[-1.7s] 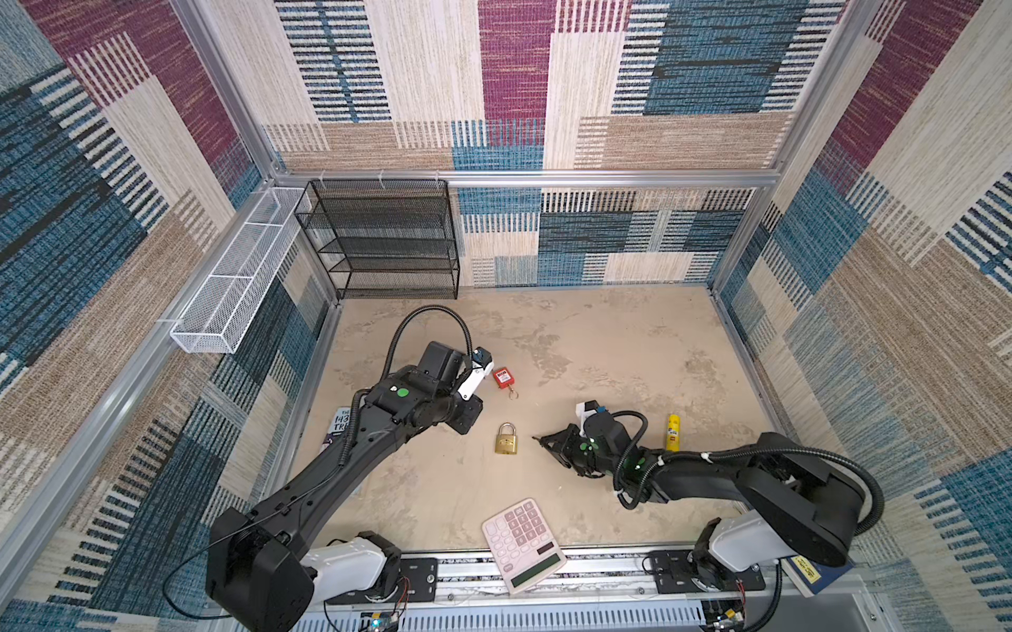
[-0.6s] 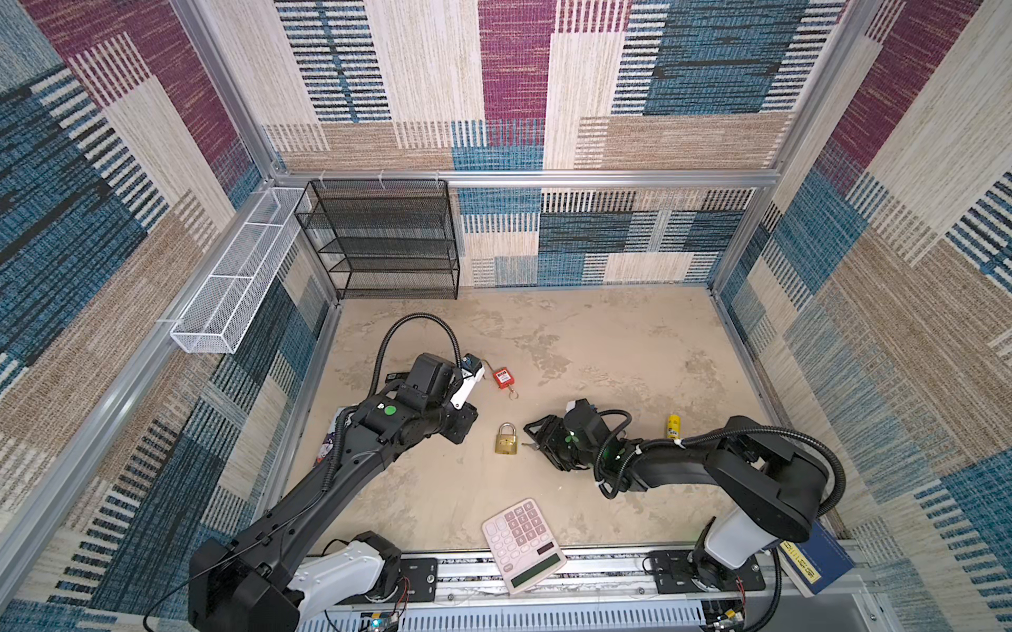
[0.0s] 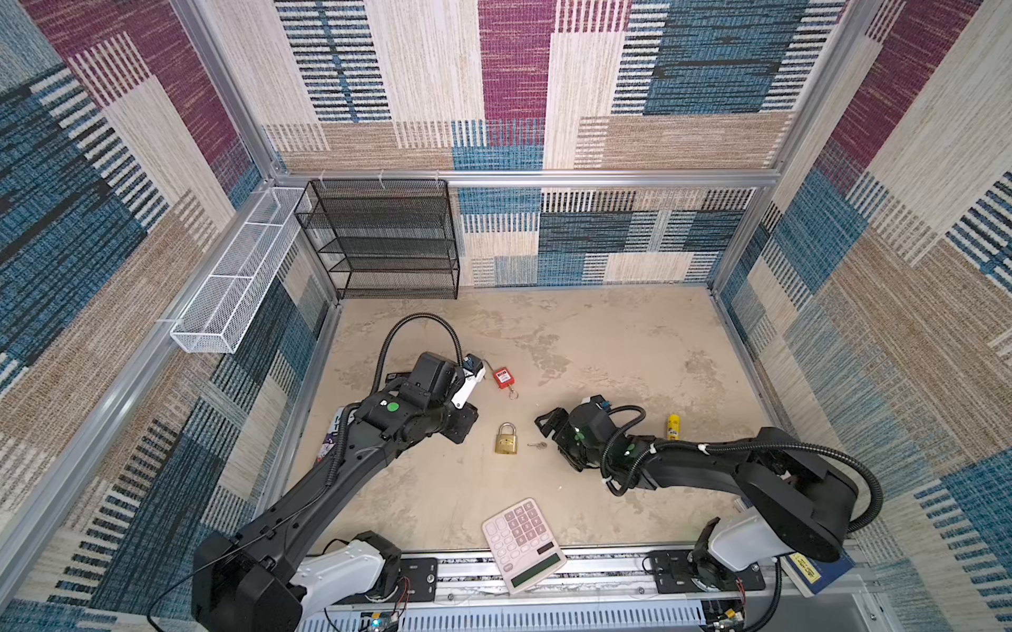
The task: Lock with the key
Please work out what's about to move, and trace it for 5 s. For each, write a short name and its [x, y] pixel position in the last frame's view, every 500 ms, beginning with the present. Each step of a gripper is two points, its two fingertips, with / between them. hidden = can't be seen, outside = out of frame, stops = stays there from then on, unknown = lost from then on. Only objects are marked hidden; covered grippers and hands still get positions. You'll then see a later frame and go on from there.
robot's left gripper: [463, 410]/[476, 418] [462, 411]/[476, 419] [461, 412]/[475, 420] [460, 415]/[474, 423] [460, 414]/[474, 422] [458, 416]/[472, 425] [456, 418]/[470, 426] [454, 409]/[469, 416] [449, 399]/[464, 402] [450, 398]/[465, 401] [452, 391]/[466, 396]
robot's right gripper: [537, 421]/[559, 445] [532, 413]/[555, 434] [520, 419]/[544, 438] [522, 428]/[544, 446] [516, 435]/[538, 455] [511, 433]/[532, 453] [510, 428]/[530, 449] [504, 388]/[534, 387] [491, 381]/[519, 365] [500, 381]/[520, 369] [510, 363]/[522, 358]

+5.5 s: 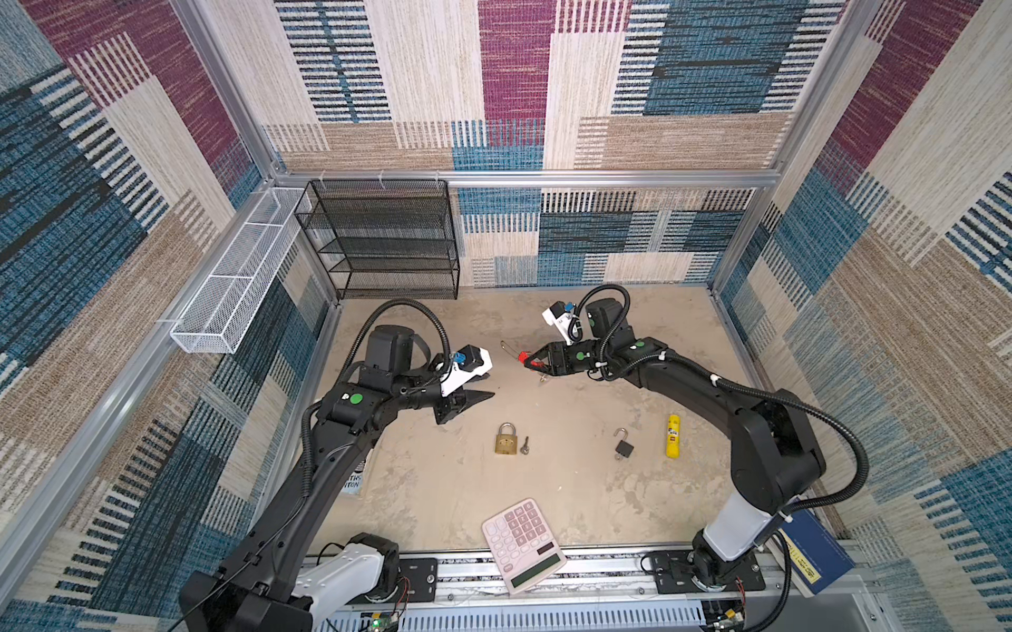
red padlock: [520, 355] [530, 364] [539, 372] hidden hidden hidden hidden [527, 380] [523, 382] [521, 381] [529, 375]
red padlock's key: [541, 371] [551, 379] [560, 386] [561, 391] [561, 393] [559, 393] [555, 390] [551, 386] [548, 387] [546, 386] [555, 380]
robot's left gripper: [488, 377]/[493, 394] [517, 370]/[514, 391] [529, 365]/[523, 387] [539, 366]/[533, 386] [537, 377]/[536, 379] [534, 376]/[532, 383] [530, 369]/[528, 376] [525, 377]/[523, 385] [521, 380]/[519, 388] stops
robot's right gripper: [525, 364]/[533, 363] [538, 371]/[547, 369] [541, 379]/[549, 377] [540, 383]/[547, 381] [540, 384]/[546, 382] [537, 384]/[546, 379] [563, 397]/[575, 366] [546, 400]/[557, 355] [531, 393]/[536, 364] [529, 392]/[531, 373] [528, 391]/[530, 380]

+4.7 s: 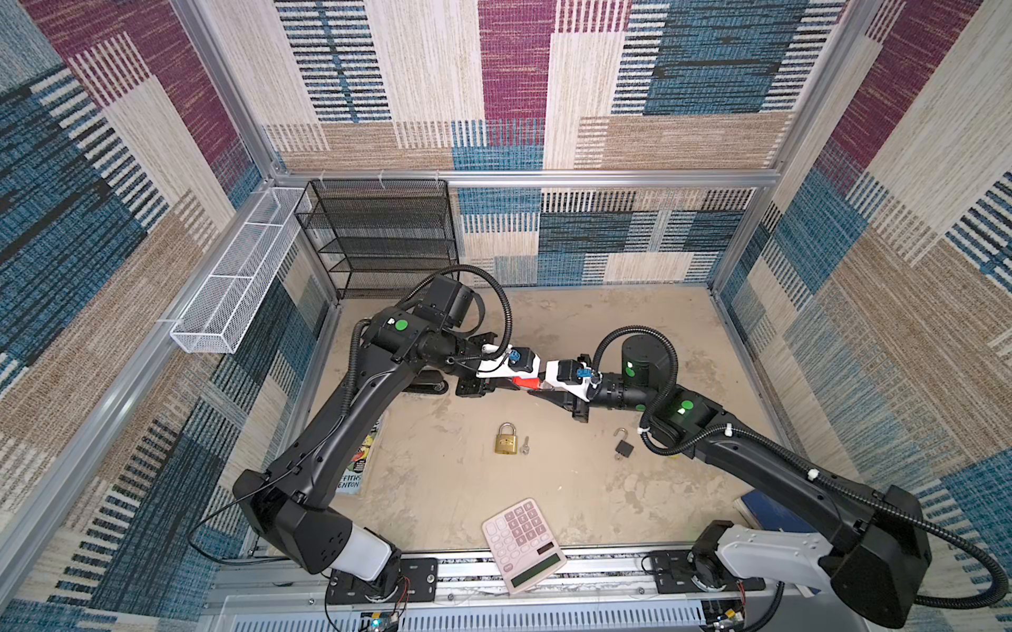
red padlock: [520, 381] [534, 371] [545, 365] [542, 369] [539, 365] [538, 364] [535, 362] [534, 363] [533, 363] [529, 362] [516, 365]
red padlock's key: [546, 386] [561, 377] [574, 370] [572, 372] [568, 367] [566, 365] [563, 364] [563, 363] [561, 363] [556, 364] [542, 368]
robot's left gripper: [520, 379]/[518, 387] [517, 367]/[514, 391] [499, 357]/[499, 374] [500, 358]/[500, 367] [500, 363]/[500, 363] [500, 363]/[500, 363] [502, 363]/[502, 363] [504, 364]/[504, 364] [504, 356]/[504, 371] [509, 351]/[509, 373] [515, 351]/[514, 373]
robot's right gripper: [528, 391]/[530, 378] [531, 392]/[533, 381] [553, 375]/[555, 365] [551, 378]/[552, 367] [547, 374]/[548, 364] [547, 372]/[547, 361] [544, 371]/[544, 359] [543, 372]/[543, 361] [542, 370]/[542, 360] [537, 372]/[537, 361] [524, 374]/[524, 363]

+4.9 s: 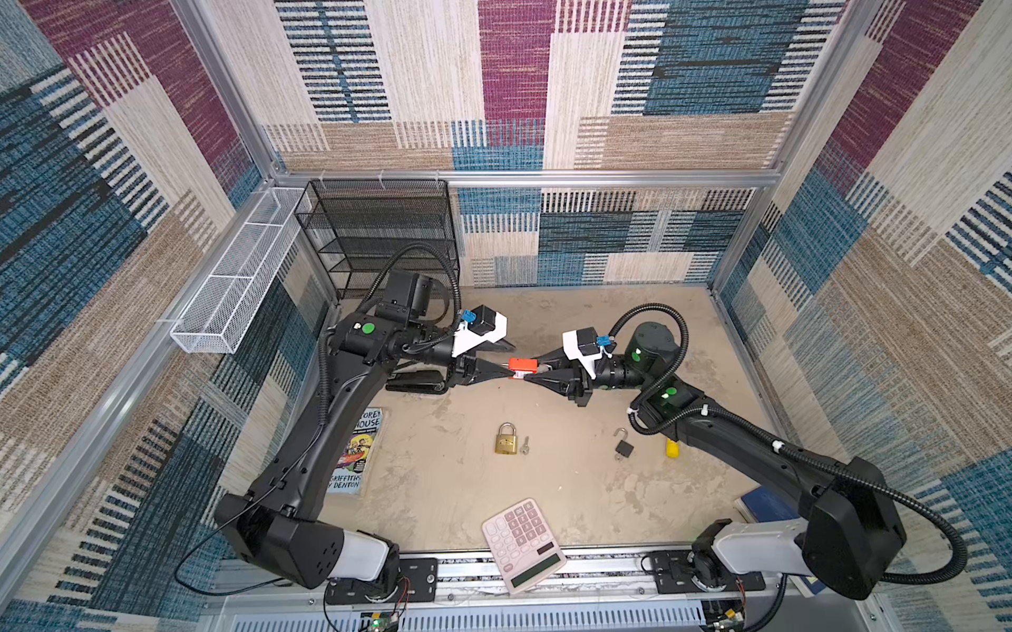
red padlock's key: [542, 368] [538, 363] [539, 367] [536, 365] [536, 365] [536, 365] [536, 365] [538, 364] [543, 363] [552, 362] [576, 354]
robot's left gripper: [514, 351]/[514, 373] [515, 356]/[515, 369] [515, 359]/[515, 367] [512, 359]/[512, 368] [512, 359]/[512, 368] [512, 359]/[512, 368] [512, 359]/[512, 368] [513, 358]/[513, 366] [514, 357]/[514, 365] [506, 356]/[507, 363] [512, 375]/[512, 382]
robot's right gripper: [525, 374]/[525, 364] [518, 369]/[519, 359] [517, 378]/[518, 351] [534, 380]/[537, 344] [531, 375]/[533, 351] [531, 373]/[531, 362] [531, 370]/[531, 367] [534, 367]/[534, 364] [538, 366]/[539, 363] [553, 368]/[553, 365] [580, 361]/[581, 358]

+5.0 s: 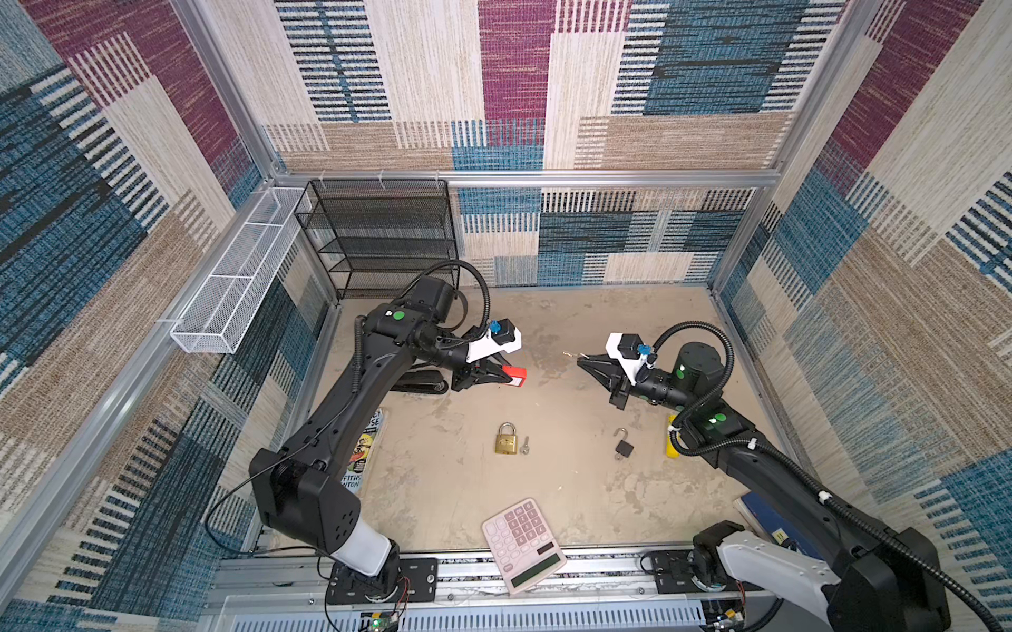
red padlock: [511, 373] [531, 404] [539, 434] stops
red padlock's key: [572, 355] [625, 327] [653, 316] stops
robot's left gripper: [511, 372]/[511, 379] [532, 404]/[531, 410] [540, 433]/[539, 438] [541, 440]/[540, 445] [543, 445]/[542, 450] [546, 440]/[542, 453] [550, 431]/[546, 449] [551, 422]/[548, 441] [554, 416]/[551, 439] [552, 394]/[551, 415] [550, 385]/[549, 406]
robot's right gripper: [578, 362]/[579, 359] [627, 334]/[629, 333] [654, 326]/[657, 325] stops

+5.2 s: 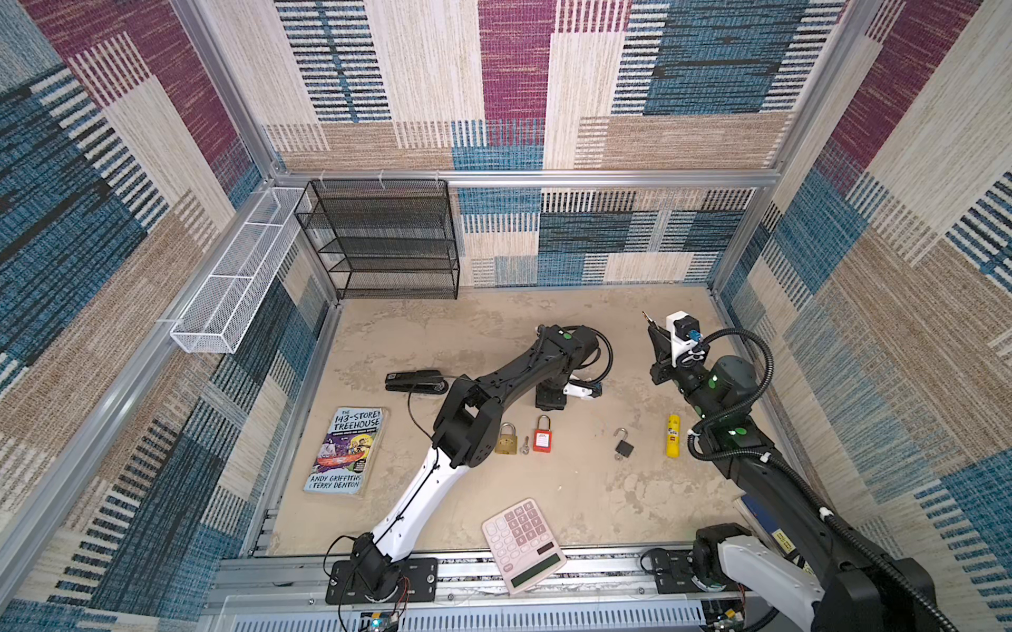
red padlock's key: [647, 316] [645, 318] [645, 318] [645, 318] [645, 316] [632, 345] [592, 409] [568, 430] [560, 435] [562, 441] [564, 443]
robot's left gripper: [547, 388]/[546, 409] [544, 391]/[544, 412] [542, 393]/[542, 414] [541, 394]/[541, 415] [539, 373]/[542, 396] [513, 360]/[526, 382] [491, 392]/[513, 410] [485, 404]/[508, 421] stops
robot's right gripper: [650, 328]/[653, 327] [650, 329]/[653, 328] [650, 329]/[653, 328] [649, 329]/[652, 328] [649, 327]/[652, 326] [636, 343]/[638, 342] [594, 420]/[596, 421] [571, 438]/[573, 439] [560, 440]/[562, 442] [557, 440]/[565, 448] [563, 433]/[582, 454]

